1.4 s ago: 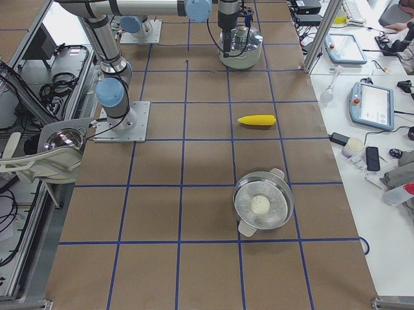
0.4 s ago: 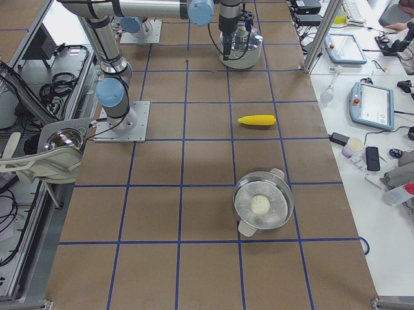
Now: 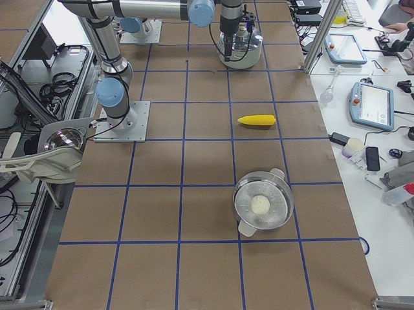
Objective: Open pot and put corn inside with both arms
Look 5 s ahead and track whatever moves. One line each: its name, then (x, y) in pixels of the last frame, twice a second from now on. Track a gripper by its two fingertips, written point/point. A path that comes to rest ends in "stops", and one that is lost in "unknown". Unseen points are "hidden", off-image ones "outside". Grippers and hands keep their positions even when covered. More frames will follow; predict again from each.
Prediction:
yellow corn cob: (257, 120) (257, 120) (257, 120) (257, 120) (257, 120) (257, 120) (258, 116) (260, 112) (255, 95) (247, 72) (245, 64)
robot's left gripper: outside outside outside outside outside outside outside (234, 1)/(237, 9) (244, 20)/(246, 29) (244, 25)/(246, 34) (243, 28)/(244, 34)
robot's right gripper: (227, 48)/(227, 61) (232, 62)/(230, 75) (246, 80)/(244, 93) (255, 96)/(256, 109) (259, 110)/(260, 123) (259, 117)/(259, 130) (260, 120)/(261, 128) (263, 115)/(264, 121) (256, 93)/(257, 99) (251, 80)/(251, 81) (248, 73)/(248, 73)

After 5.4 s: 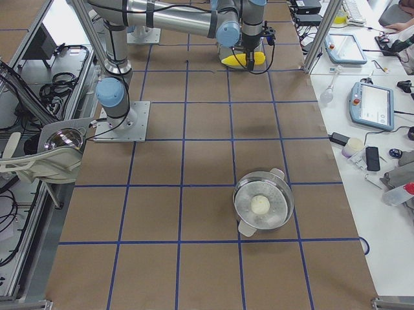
yellow corn cob: (244, 59) (243, 56) (243, 52) (243, 43) (243, 34) (243, 31) (244, 33) (242, 40) (241, 46) stops
robot's left gripper: (244, 27)/(244, 32) (249, 13)/(250, 18) (250, 2)/(251, 6) (243, 2)/(242, 6) (234, 9)/(233, 13) (229, 14)/(228, 18) (228, 15)/(227, 19) (230, 9)/(228, 16) outside/(231, 5) outside/(229, 1) outside
robot's right gripper: (247, 69)/(247, 70) (247, 68)/(247, 68) (246, 61)/(247, 61) (246, 51)/(246, 52) (246, 43)/(246, 43) (248, 40)/(248, 40) (248, 40)/(248, 42) (247, 34)/(248, 44) (247, 32)/(249, 42) (251, 36)/(254, 46) (243, 44)/(246, 56)

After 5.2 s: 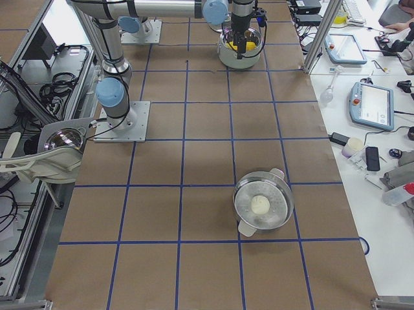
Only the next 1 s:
robot's right gripper: (236, 46)/(240, 59) (227, 48)/(231, 61) (228, 47)/(231, 59)

